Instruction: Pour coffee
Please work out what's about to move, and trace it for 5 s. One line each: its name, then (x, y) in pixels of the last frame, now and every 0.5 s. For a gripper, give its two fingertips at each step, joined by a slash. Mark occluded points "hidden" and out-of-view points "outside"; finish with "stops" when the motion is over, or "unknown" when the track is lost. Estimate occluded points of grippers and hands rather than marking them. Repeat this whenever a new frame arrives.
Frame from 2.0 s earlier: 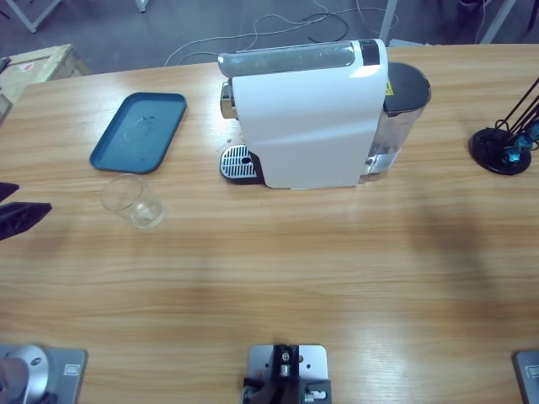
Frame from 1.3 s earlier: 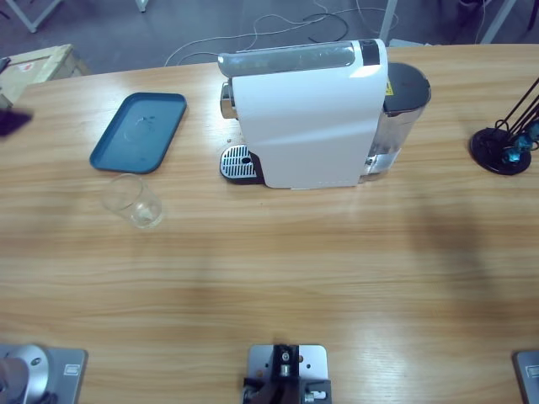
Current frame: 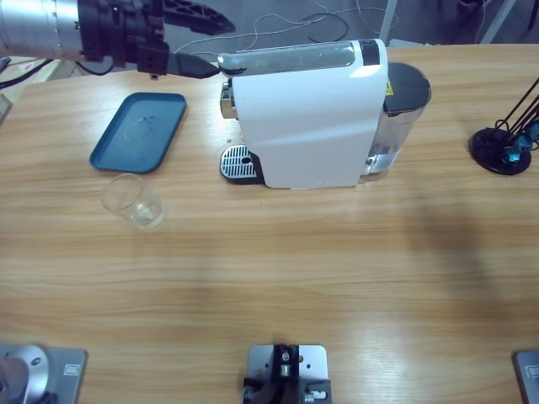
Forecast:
blue coffee capsule: hidden hidden hidden hidden hidden hidden hidden hidden hidden (359, 48) (236, 24)
silver coffee machine lid: (286, 58) (288, 57) (301, 49) (322, 36) (343, 23) (347, 20) stops
left gripper: (235, 29)/(221, 71) (231, 45)/(225, 64) (195, 66)/(203, 80) (137, 90)/(163, 111) (80, 113)/(123, 141) (68, 121)/(114, 150) (68, 123)/(114, 151) (64, 130)/(109, 162) (56, 141)/(99, 180) (48, 152)/(90, 198) (39, 157)/(79, 206)
right gripper: outside outside outside outside outside outside outside outside outside (371, 35)/(352, 67) (244, 14)/(238, 41)

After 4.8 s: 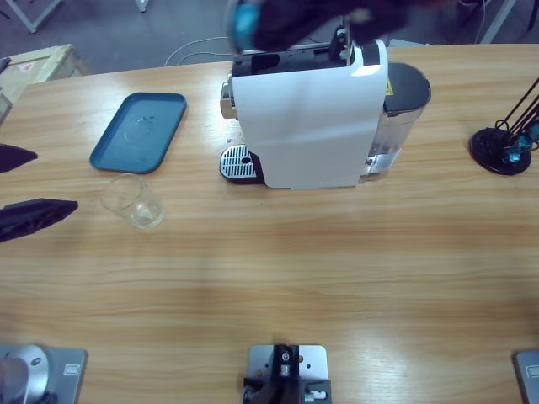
blue coffee capsule: (244, 24) (224, 24) (250, 43) (256, 49) (261, 56) hidden hidden hidden hidden hidden hidden
silver coffee machine lid: (347, 20) (347, 20) (347, 20) (347, 20) (347, 20) (347, 20) (347, 20) (338, 18) (312, 17) (284, 46) (285, 54)
left gripper: (38, 156)/(78, 205) (40, 160)/(81, 209) (44, 165)/(84, 213) (45, 163)/(85, 211) (45, 162)/(86, 209) (46, 162)/(87, 208) (44, 158)/(84, 203) (40, 157)/(81, 201) (37, 162)/(77, 206) (35, 160)/(75, 204) (33, 156)/(71, 199)
right gripper: (255, 13)/(249, 42) (227, 17)/(221, 39) (251, 37)/(246, 56) (256, 43)/(253, 61) (260, 49)/(260, 65) (231, 19)/(242, 67) outside outside outside (248, 27)/(245, 45) (252, 42)/(249, 59)

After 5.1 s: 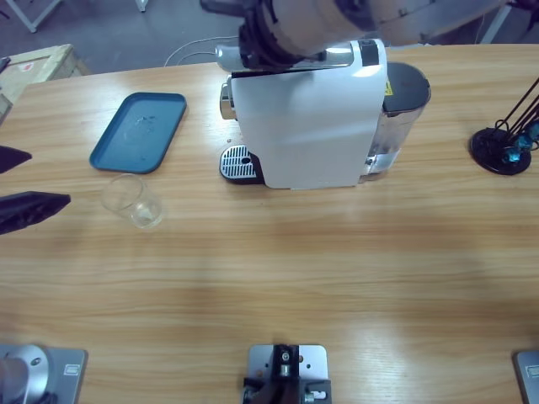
clear glass cup: (133, 201) (133, 201) (133, 201) (133, 201) (134, 201) (146, 207) (162, 172) (193, 141) (218, 141) (226, 144) (228, 146)
left gripper: (32, 156)/(71, 198) (34, 171)/(80, 195) (67, 188)/(115, 203) (107, 190)/(152, 202) (124, 188)/(166, 198) (141, 194)/(178, 212) (167, 156)/(194, 188) (200, 126)/(219, 159) (224, 127)/(241, 157) (233, 130)/(249, 159) (233, 129)/(252, 162)
right gripper: (253, 45)/(250, 62) (316, 25)/(301, 51) (420, 94)/(370, 145) (483, 147)/(411, 210) (488, 155)/(418, 215) (507, 158)/(436, 219) (532, 156)/(468, 216) (537, 157)/(483, 215) stops

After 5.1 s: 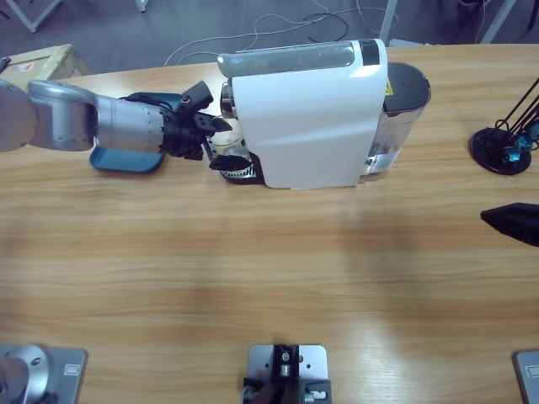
left gripper: (232, 128)/(252, 163) (184, 102)/(207, 141) (93, 136)/(127, 171) (93, 136)/(127, 172) (95, 139)/(129, 175) (97, 140)/(130, 177) (98, 140)/(131, 176) (97, 139)/(131, 176) (96, 139)/(130, 176) (100, 143)/(133, 181) (100, 141)/(133, 179)
right gripper: (537, 157)/(480, 215) (537, 84)/(514, 139) outside (376, 14)/(375, 19) (371, 26)/(370, 31) (368, 33)/(367, 39) (367, 38)/(366, 43) (375, 0)/(360, 10) (407, 3)/(338, 40) (416, 13)/(341, 47) (419, 8)/(339, 36)

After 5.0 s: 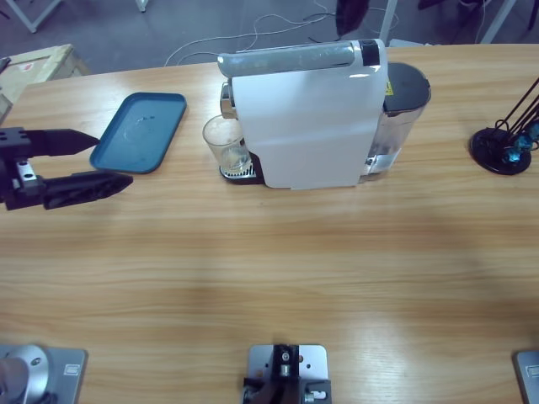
left gripper: (100, 141)/(133, 179) (104, 149)/(136, 189) (107, 157)/(138, 196) (107, 160)/(138, 200) (105, 166)/(135, 207) (105, 168)/(135, 210) (104, 170)/(134, 212) (103, 167)/(133, 208) (151, 107)/(180, 153) (202, 99)/(226, 138) (215, 103)/(236, 141)
right gripper: (419, 8)/(339, 36) (467, 83)/(396, 120) (503, 144)/(439, 189) (491, 149)/(427, 194) (487, 146)/(423, 187) (483, 148)/(420, 189) (479, 150)/(416, 191) (466, 160)/(408, 201) (484, 178)/(429, 222) (529, 188)/(477, 238) (528, 184)/(476, 233)

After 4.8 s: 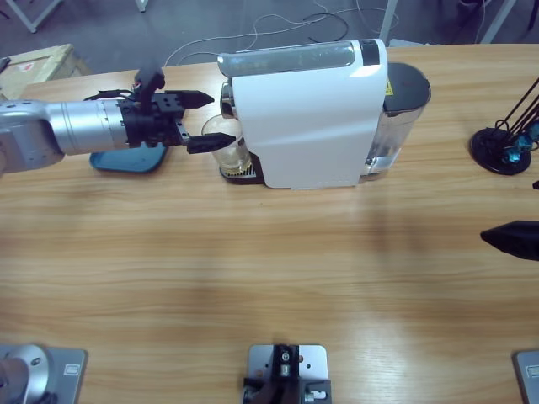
clear glass cup: (227, 146) (227, 146) (227, 146) (227, 146) (193, 128) (147, 118) (121, 120) (125, 117) stops
left gripper: (214, 100)/(236, 138) (216, 106)/(237, 145) (220, 110)/(241, 147) (222, 114)/(242, 147) (185, 100)/(208, 125) (136, 92)/(161, 108) (110, 98)/(134, 107) (112, 102)/(141, 113) (80, 125)/(118, 137) (30, 173)/(66, 194) (24, 205)/(51, 242)
right gripper: (532, 185)/(480, 235) (522, 183)/(469, 231) (508, 184)/(454, 230) (502, 185)/(448, 231) (500, 181)/(444, 226) (497, 177)/(440, 221) (494, 177)/(437, 221) (492, 178)/(435, 221) (503, 175)/(445, 218) (528, 165)/(476, 208) (537, 158)/(499, 201)

